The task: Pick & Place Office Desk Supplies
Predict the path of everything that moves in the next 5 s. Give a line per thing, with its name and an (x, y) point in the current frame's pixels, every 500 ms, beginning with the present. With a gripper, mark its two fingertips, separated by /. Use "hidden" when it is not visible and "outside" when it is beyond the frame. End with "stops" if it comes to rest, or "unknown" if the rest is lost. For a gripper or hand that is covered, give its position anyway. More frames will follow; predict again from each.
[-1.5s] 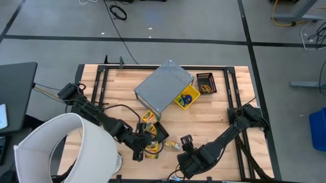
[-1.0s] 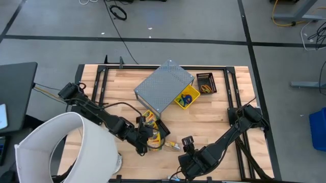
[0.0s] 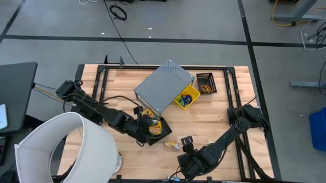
black mesh basket: (158, 132) (158, 131) (157, 130) (157, 129) (154, 129) (152, 129) (151, 129) stops
yellow crayon box: (149, 116) (146, 115) (143, 113) (141, 110) stops
robot's left gripper: (152, 123)/(152, 123) (153, 121)/(153, 122) (153, 120)/(153, 121) (155, 122)/(156, 124) (157, 126)/(157, 128) (154, 126)/(154, 128) (153, 124)/(153, 126) (151, 118)/(152, 121) (165, 139)/(164, 142) (173, 154)/(170, 156) (184, 145)/(182, 147)
robot's right gripper: (186, 157)/(184, 150) (172, 146)/(172, 142) (158, 135)/(158, 135) (158, 127)/(158, 127) (158, 127)/(158, 127) (157, 131)/(157, 128) (155, 129)/(155, 129) (156, 130)/(156, 130) (163, 142)/(163, 142) (171, 153)/(171, 152) (174, 154)/(174, 154)

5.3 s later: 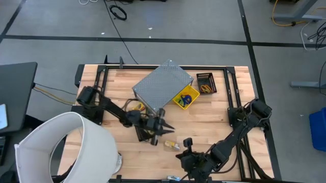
robot's left gripper: (175, 130)/(175, 132) (156, 114)/(156, 116) (151, 112)/(151, 113) (146, 109)/(147, 111) (139, 109)/(139, 110) (134, 109)/(135, 112) (133, 104)/(136, 109) (134, 100)/(136, 105) (133, 101)/(135, 106) (134, 104)/(135, 108) (135, 108)/(135, 108)

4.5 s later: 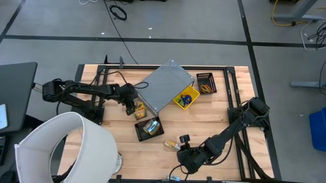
black mesh basket: (149, 129) (149, 129) (149, 129) (149, 129) (150, 129) (151, 130) (151, 130) (153, 133) (154, 136) stops
crayon box with blue back: (151, 127) (151, 127) (151, 127) (151, 127) (153, 128) (154, 129) (156, 131) (157, 133) (159, 136) stops
yellow crayon box: (140, 111) (140, 111) (141, 110) (141, 110) (142, 114) (143, 118) (144, 123) (145, 127) (145, 133) stops
robot's left gripper: (134, 104)/(135, 108) (135, 108)/(135, 108) (137, 104)/(137, 104) (137, 105)/(137, 105) (138, 105)/(138, 105) (138, 112)/(138, 112) (140, 119)/(140, 119) (142, 123)/(142, 123) (144, 125)/(144, 127) (153, 129)/(153, 130) (153, 125)/(152, 127)

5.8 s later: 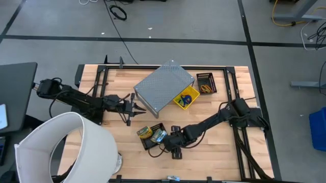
small yellow and white pack: hidden hidden (151, 148) (149, 146) (147, 143) stops
robot's left gripper: (147, 111)/(147, 113) (147, 111)/(146, 112) (147, 111)/(146, 113) (147, 111)/(146, 113) (147, 111)/(146, 113) (147, 111)/(146, 113) (147, 111)/(146, 113) (147, 111)/(146, 113) (144, 110)/(144, 111) (136, 114)/(135, 116) (136, 115)/(135, 116)
robot's right gripper: (171, 149)/(171, 142) (173, 151)/(173, 149) (158, 156)/(157, 154) (143, 142)/(142, 140) (142, 142)/(141, 140) (142, 142)/(142, 141) (142, 143)/(141, 135) (142, 146)/(141, 140) (152, 157)/(150, 153) (159, 151)/(156, 147) (175, 118)/(175, 114)

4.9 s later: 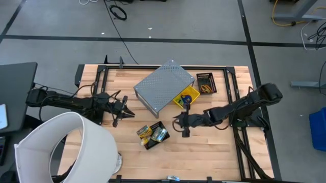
gray perforated metal shelf: (164, 87) (164, 87) (163, 87) (153, 79) (149, 75) stops
yellow basket with scissors: (186, 97) (186, 97) (186, 97) (181, 103) (179, 105) (179, 105) (179, 105) (178, 106) (178, 109) (179, 107) (170, 93)
robot's left gripper: (136, 115)/(135, 117) (136, 113)/(136, 114) (137, 109)/(137, 111) (137, 110)/(136, 111) (136, 110)/(136, 112) (136, 109)/(136, 111) (136, 109)/(136, 110) (136, 109)/(136, 109) (132, 118)/(132, 118) (124, 127)/(124, 128) (124, 125)/(124, 125)
robot's right gripper: (172, 122)/(172, 118) (172, 112)/(173, 106) (162, 111)/(162, 111) (154, 96)/(154, 96) (157, 95)/(157, 94) (180, 111)/(179, 106) (180, 119)/(180, 113) (181, 118)/(181, 115) (182, 122)/(182, 122) (181, 121)/(181, 121) (178, 105)/(178, 105)

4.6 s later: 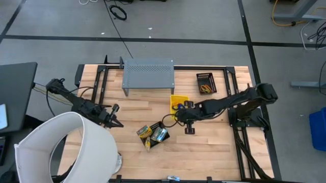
yellow basket with scissors: (180, 107) (168, 90) (156, 76) (147, 75) (145, 74) (145, 75) (145, 73) (144, 71) (141, 72) (139, 72) (136, 72)
robot's right gripper: (182, 120)/(182, 120) (177, 98)/(177, 98) (160, 88)/(160, 88) (151, 86)/(151, 86) (151, 85)/(151, 84) (149, 85)/(147, 80) (152, 82)/(152, 80) (160, 77)/(160, 77) (154, 74)/(154, 74) (148, 78)/(148, 78) (148, 76)/(148, 76)

